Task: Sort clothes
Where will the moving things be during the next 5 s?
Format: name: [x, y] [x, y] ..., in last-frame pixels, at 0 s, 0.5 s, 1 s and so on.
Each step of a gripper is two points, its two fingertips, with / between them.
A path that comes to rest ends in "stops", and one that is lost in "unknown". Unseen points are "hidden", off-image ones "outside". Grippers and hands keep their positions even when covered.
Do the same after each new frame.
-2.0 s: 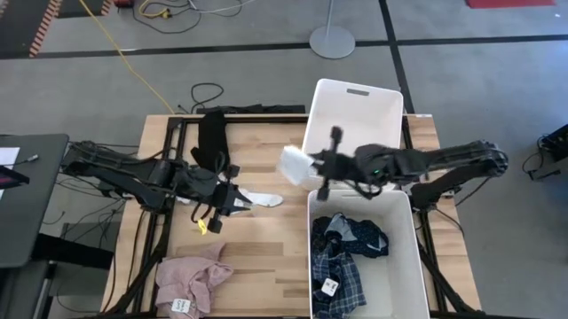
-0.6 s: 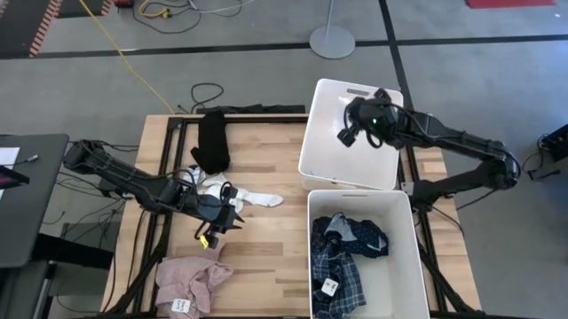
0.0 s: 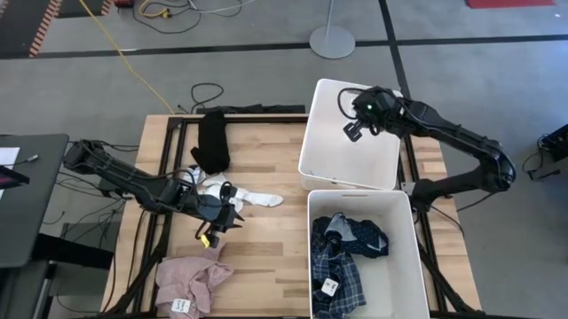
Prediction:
white sock: [356, 139] [352, 145] [349, 148] stops
white sock: [256, 198] [256, 198] [256, 198] [256, 198] [256, 198] [256, 198] [256, 198] [258, 196] [255, 193] [267, 191] [269, 198]
robot's left gripper: [244, 221]/[242, 226] [244, 221]/[242, 225] [243, 221]/[242, 225] [243, 201]/[242, 205] [242, 193]/[240, 204] [242, 191]/[241, 202] [244, 194]/[243, 200] [245, 197]/[245, 197] [259, 192]/[259, 192] [267, 190]/[267, 191] [271, 205]/[271, 205]
robot's right gripper: [356, 111]/[357, 111] [352, 124]/[353, 123] [351, 128]/[360, 121] [337, 139]/[344, 128] [331, 205]/[330, 189] [325, 249]/[320, 232] [318, 255]/[313, 239] [314, 258]/[309, 241] [301, 247]/[297, 230] [284, 221]/[282, 203] [265, 210]/[266, 193]

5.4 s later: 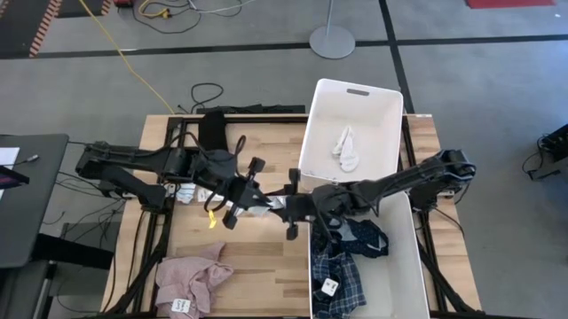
white sock: [269, 205] [275, 195] [323, 152] [337, 138] [350, 127] [356, 128] [362, 133] [364, 140] stops
robot's left gripper: [272, 204]/[272, 205] [275, 191]/[273, 198] [258, 178]/[255, 193] [248, 199]/[244, 212] [245, 213]/[241, 226] [242, 219]/[237, 232] [243, 220]/[238, 233] [243, 220]/[238, 233] [242, 220]/[237, 232] [239, 219]/[234, 231] [231, 218]/[228, 230]
robot's right gripper: [262, 208]/[263, 195] [268, 192]/[268, 191] [314, 134]/[314, 134] [353, 92]/[353, 92] [360, 93]/[361, 93] [366, 103]/[366, 103] [370, 113]/[372, 112] [367, 116]/[375, 111] [361, 116]/[370, 109] [346, 136]/[352, 127] [330, 181]/[332, 169]

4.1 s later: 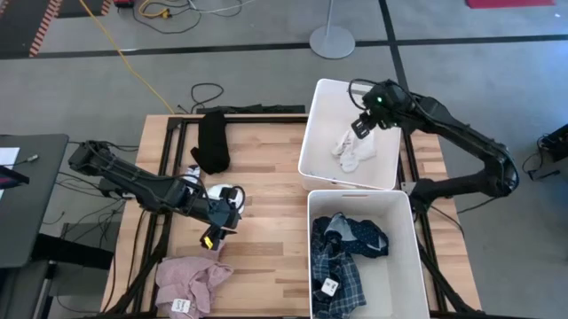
robot's left gripper: [241, 219]/[236, 232] [238, 218]/[234, 231] [230, 222]/[226, 234] [217, 243]/[211, 255] [216, 244]/[210, 256] [213, 247]/[206, 259] [207, 254]/[199, 266] [203, 257]/[194, 273] [205, 256]/[195, 277] [204, 261]/[194, 282] [210, 269]/[205, 277]
robot's right gripper: [358, 116]/[367, 109] [341, 144]/[346, 135] [328, 190]/[329, 178] [321, 221]/[319, 208] [315, 223]/[313, 209] [312, 223]/[310, 210] [310, 224]/[309, 210] [308, 224]/[306, 210] [302, 236]/[300, 222] [302, 250]/[298, 235] [305, 257]/[301, 242]

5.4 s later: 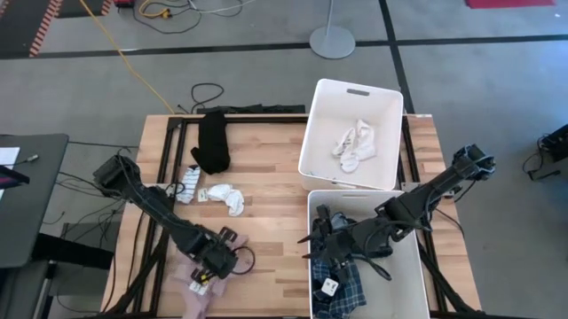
white sock with tag: [225, 198] [225, 198] [224, 196] [219, 193] [218, 192] stops
pink garment: [205, 272] [229, 247] [231, 228] [223, 235] [220, 236] [218, 236] [216, 238] [213, 240] stops
robot's left gripper: [226, 257]/[223, 261] [243, 227]/[241, 231] [237, 210]/[236, 215] [227, 217]/[226, 222] [223, 217]/[221, 222] [225, 219]/[224, 224] [224, 221]/[223, 225] [220, 227]/[218, 232] [221, 226]/[219, 230] [224, 226]/[222, 231] [225, 229]/[223, 234]
robot's right gripper: [303, 258]/[299, 244] [292, 258]/[289, 243] [270, 250]/[267, 226] [255, 248]/[253, 225] [249, 227]/[251, 206] [241, 224]/[241, 201] [219, 215]/[221, 195] [223, 200]/[228, 184] [224, 212]/[228, 197] [223, 221]/[224, 205] [228, 224]/[230, 208]

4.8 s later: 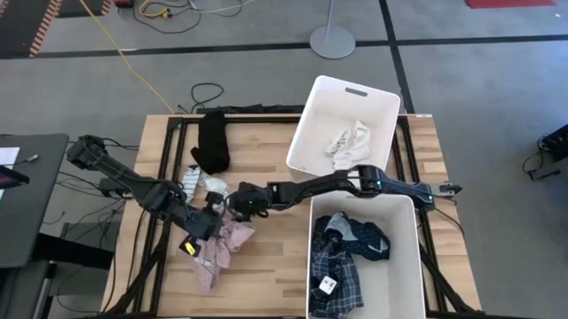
white sock with tag: [216, 190] [216, 190] [217, 191] [217, 190] [217, 190] [218, 190] [224, 193] [231, 194] [237, 193] hidden hidden
pink garment: [215, 244] [209, 245] [204, 245] [203, 242] [203, 242] [203, 242] [211, 236] [217, 227] [219, 218] [221, 215] [223, 213]
robot's left gripper: [225, 228]/[223, 233] [220, 230]/[218, 235] [220, 218]/[218, 226] [219, 206]/[218, 227] [219, 214]/[220, 232] [220, 223]/[220, 229] [232, 221]/[230, 227] [234, 200]/[233, 207] [232, 197]/[231, 205] [232, 193]/[231, 201] [233, 193]/[231, 202]
robot's right gripper: [228, 223]/[229, 208] [232, 219]/[233, 202] [238, 218]/[239, 199] [241, 227]/[241, 207] [241, 227]/[241, 207] [242, 227]/[242, 207] [246, 228]/[246, 208] [257, 222]/[258, 201] [270, 218]/[273, 198] [258, 215]/[261, 196] [246, 209]/[250, 190]

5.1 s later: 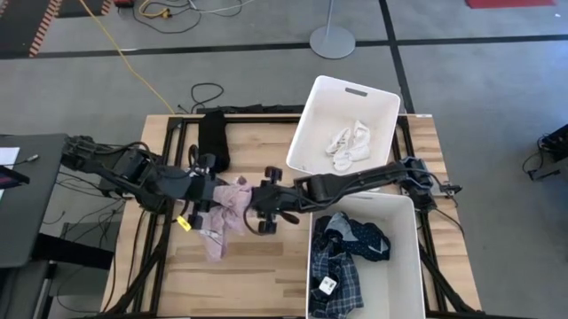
white sock with tag: hidden [261, 195] [261, 198] [262, 206] stops
pink garment: [223, 213] [217, 211] [215, 211] [218, 210] [225, 209] [229, 210] [236, 211] [263, 209] [290, 207] [345, 221] [371, 257]
robot's left gripper: [233, 193]/[231, 202] [226, 193]/[224, 202] [223, 193]/[221, 201] [225, 193]/[224, 202] [233, 189]/[232, 198] [237, 194]/[235, 203] [240, 201]/[238, 210] [242, 187]/[238, 213] [234, 188]/[228, 221] [232, 190]/[226, 221] [237, 194]/[233, 221]
robot's right gripper: [250, 206]/[252, 192] [269, 189]/[269, 189] [257, 196]/[257, 193] [254, 209]/[256, 187] [231, 226]/[230, 203] [223, 219]/[222, 194] [218, 213]/[217, 199] [231, 202]/[231, 201] [280, 205]/[280, 204] [346, 223]/[346, 223] [367, 256]/[367, 255]

